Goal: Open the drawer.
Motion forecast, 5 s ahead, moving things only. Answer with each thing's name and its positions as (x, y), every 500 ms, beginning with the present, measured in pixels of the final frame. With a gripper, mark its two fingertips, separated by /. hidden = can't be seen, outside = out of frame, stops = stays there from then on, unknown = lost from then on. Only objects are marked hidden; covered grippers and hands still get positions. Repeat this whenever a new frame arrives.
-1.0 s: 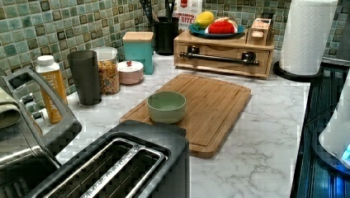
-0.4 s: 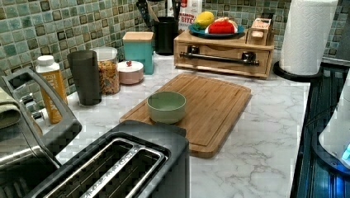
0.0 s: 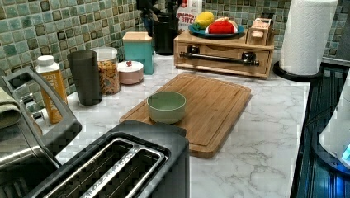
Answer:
wooden drawer with dark metal handle: (223, 59) (223, 59) (223, 59) (223, 59) (223, 59) (223, 59) (223, 59) (223, 59) (222, 59) (221, 61) (217, 66)
black robot gripper: (150, 36)/(172, 24) (170, 39)/(186, 27) (190, 42)/(200, 30) (206, 45)/(211, 33) (207, 52)/(212, 39) (208, 60)/(212, 46) (206, 72)/(211, 57) (207, 78)/(211, 62) (207, 80)/(212, 64) (204, 82)/(210, 66) (199, 93)/(205, 75)

